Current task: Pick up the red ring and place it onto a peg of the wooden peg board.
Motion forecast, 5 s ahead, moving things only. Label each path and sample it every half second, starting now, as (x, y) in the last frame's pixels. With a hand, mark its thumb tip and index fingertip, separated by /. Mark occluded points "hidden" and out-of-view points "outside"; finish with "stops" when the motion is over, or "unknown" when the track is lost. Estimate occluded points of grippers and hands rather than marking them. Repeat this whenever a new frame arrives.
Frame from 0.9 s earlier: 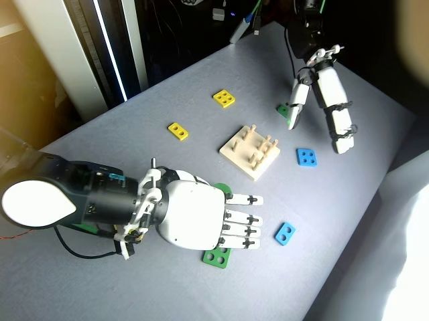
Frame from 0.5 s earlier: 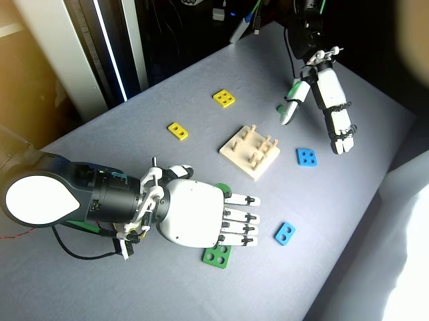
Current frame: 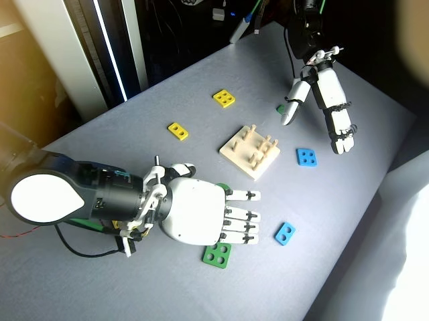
green ring: (221, 193) (221, 193) (221, 193) (221, 193) (221, 193) (221, 193) (223, 191) (221, 190) (228, 174) hidden hidden
left robot hand: (194, 170)/(260, 196) (196, 176)/(257, 202) (198, 182)/(254, 209) (199, 183)/(249, 210) (203, 185)/(242, 204) (208, 187)/(241, 200) (213, 191)/(243, 199) (212, 189)/(241, 198) (221, 168)/(249, 172) (230, 140)/(256, 134) (234, 129)/(259, 119)

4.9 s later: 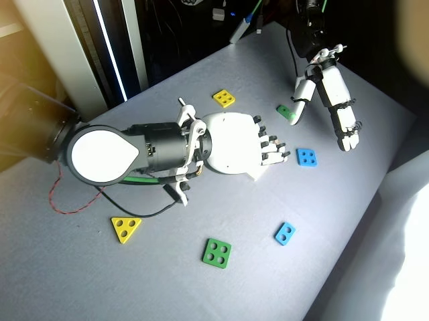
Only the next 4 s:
left robot hand: (233, 130)/(258, 120) (238, 125)/(263, 115) (242, 123)/(266, 112) (240, 131)/(263, 121) (241, 134)/(265, 124) (243, 136)/(267, 126) (242, 138)/(267, 130) (240, 141)/(266, 134) (224, 138)/(275, 136)

